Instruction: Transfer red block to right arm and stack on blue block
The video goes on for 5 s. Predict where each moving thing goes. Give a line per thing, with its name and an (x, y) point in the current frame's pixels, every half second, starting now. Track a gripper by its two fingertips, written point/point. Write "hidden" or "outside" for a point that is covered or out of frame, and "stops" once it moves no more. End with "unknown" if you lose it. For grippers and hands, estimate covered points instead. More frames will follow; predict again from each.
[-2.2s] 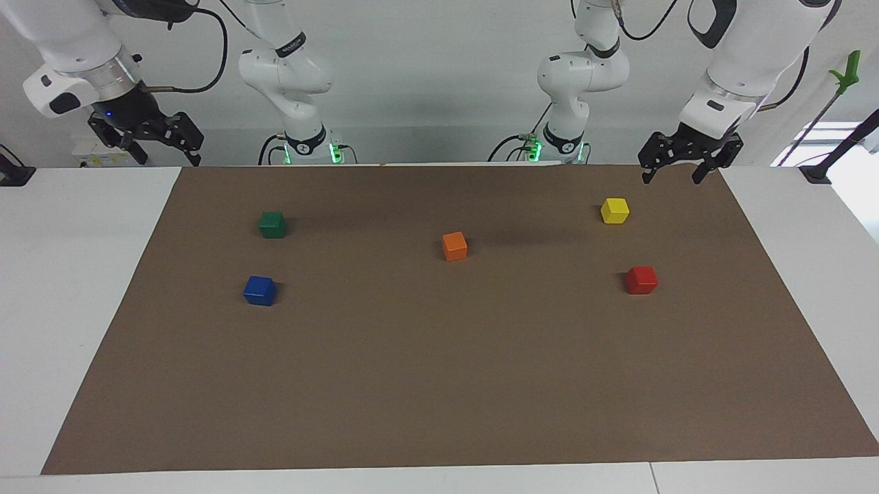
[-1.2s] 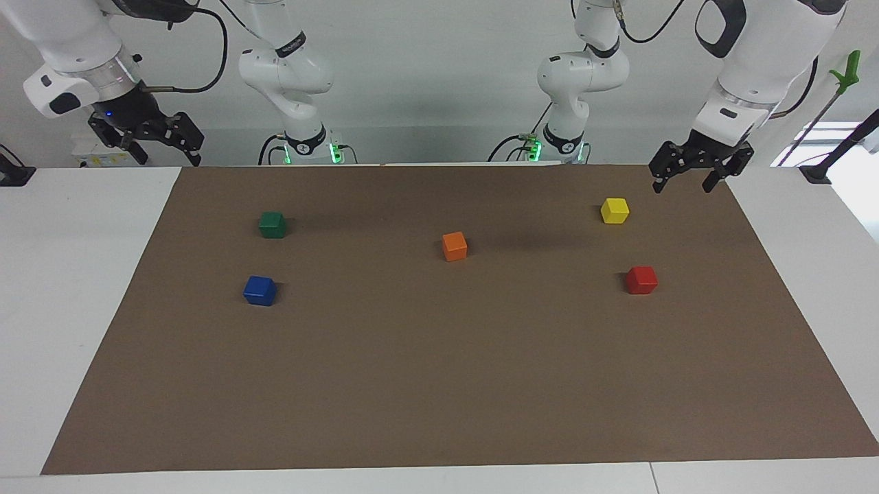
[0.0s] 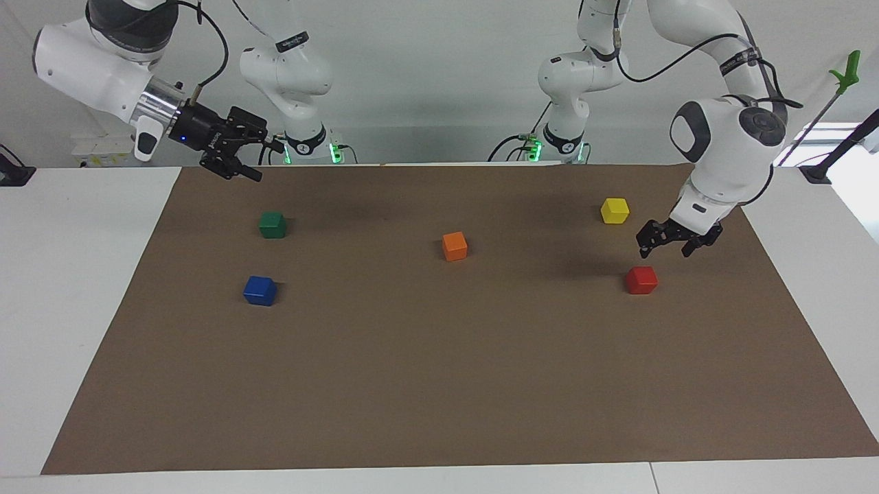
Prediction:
red block: (641, 280) (641, 280) (641, 280) (643, 281) (669, 270) (665, 247) (639, 218) (615, 206) (610, 183) (585, 163) (549, 162)
robot's left gripper: (645, 256)/(685, 254) (630, 274)/(665, 272) (624, 274)/(656, 272) (632, 275)/(652, 274) (658, 265)/(680, 262) (656, 240)/(676, 233) (623, 212)/(643, 207) (601, 196)/(622, 194) (607, 182)/(620, 170) (579, 159)/(582, 142) (539, 167)/(533, 146)
robot's right gripper: (262, 177)/(283, 151) (296, 166)/(302, 131) (318, 160)/(310, 121) (339, 154)/(319, 118) (371, 168)/(345, 139) (395, 162)/(365, 134) (418, 161)/(388, 134) (421, 167)/(393, 139) (428, 169)/(402, 142) (434, 169)/(408, 141) (446, 171)/(421, 144)

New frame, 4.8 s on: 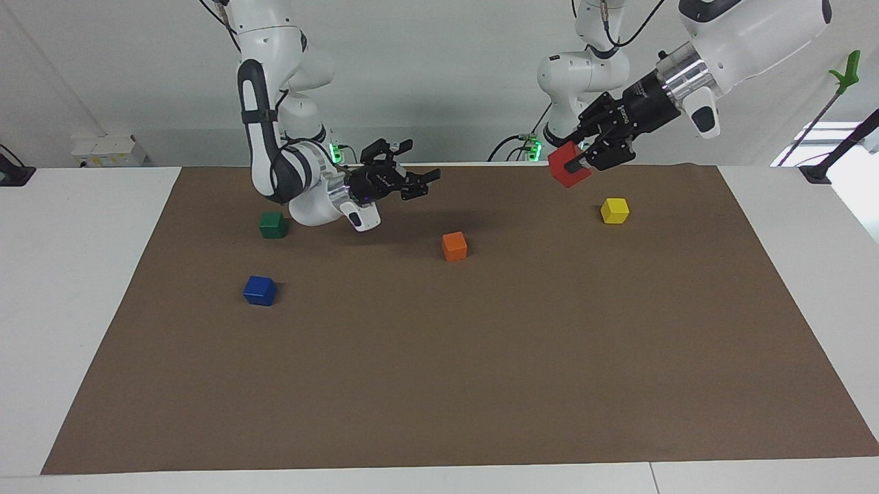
red block: (569, 165) (517, 158) (489, 153) (479, 151) (472, 151) (473, 151) (474, 152) (474, 152) (474, 152) (461, 161) (429, 135)
robot's left gripper: (568, 168)/(563, 148) (505, 162)/(501, 141) (484, 159)/(481, 136) (477, 157)/(475, 134) (468, 156)/(466, 134) (472, 158)/(469, 136) (472, 158)/(469, 135) (478, 161)/(474, 129) (484, 156)/(479, 119) (543, 117)/(534, 82) (574, 126)/(564, 94)
robot's right gripper: (439, 171)/(413, 144) (459, 175)/(435, 147) (470, 183)/(446, 154) (484, 182)/(459, 153) (492, 174)/(467, 146) (492, 168)/(476, 150) (493, 168)/(476, 150) (493, 167)/(478, 150) (493, 167)/(477, 151) (481, 178)/(467, 162) (449, 156)/(441, 138)

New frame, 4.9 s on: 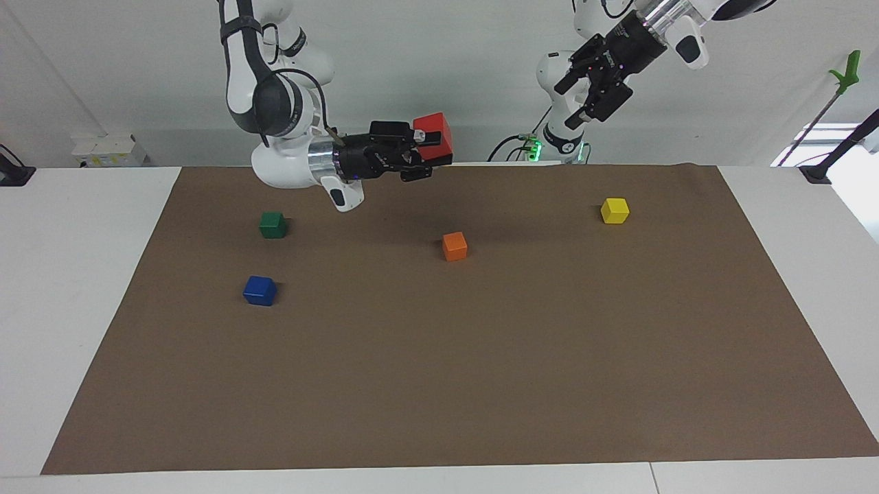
red block: (433, 136) (401, 130) (374, 133) (314, 162) (272, 194) (256, 235) (252, 261) (251, 275) (246, 281) stops
robot's left gripper: (569, 124)/(558, 91) (624, 131)/(636, 111) (662, 131)/(696, 120) (668, 131)/(711, 123) (663, 155)/(706, 147) (656, 191)/(698, 183) (651, 192)/(694, 184) stops
robot's right gripper: (452, 157)/(443, 138) (416, 151)/(419, 133) (377, 156)/(392, 142) (309, 181)/(333, 175) (263, 208)/(290, 208) (249, 249)/(272, 252) (243, 273)/(265, 278) (241, 288)/(263, 293) (235, 294)/(258, 298) stops

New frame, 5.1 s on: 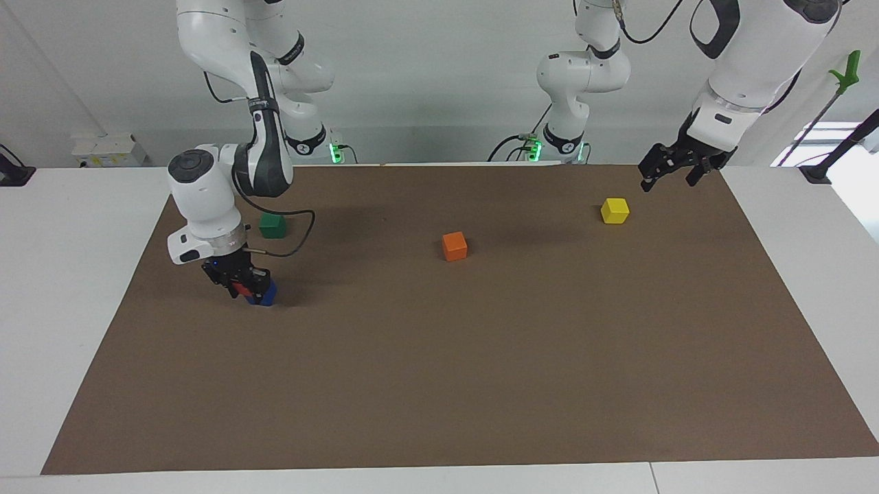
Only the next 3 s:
robot's right gripper: (236, 296)/(257, 301) (235, 294)/(261, 301) (226, 291)/(263, 299) (179, 245)/(227, 248) (180, 172)/(230, 173) (168, 168)/(217, 170) (160, 179)/(210, 181)

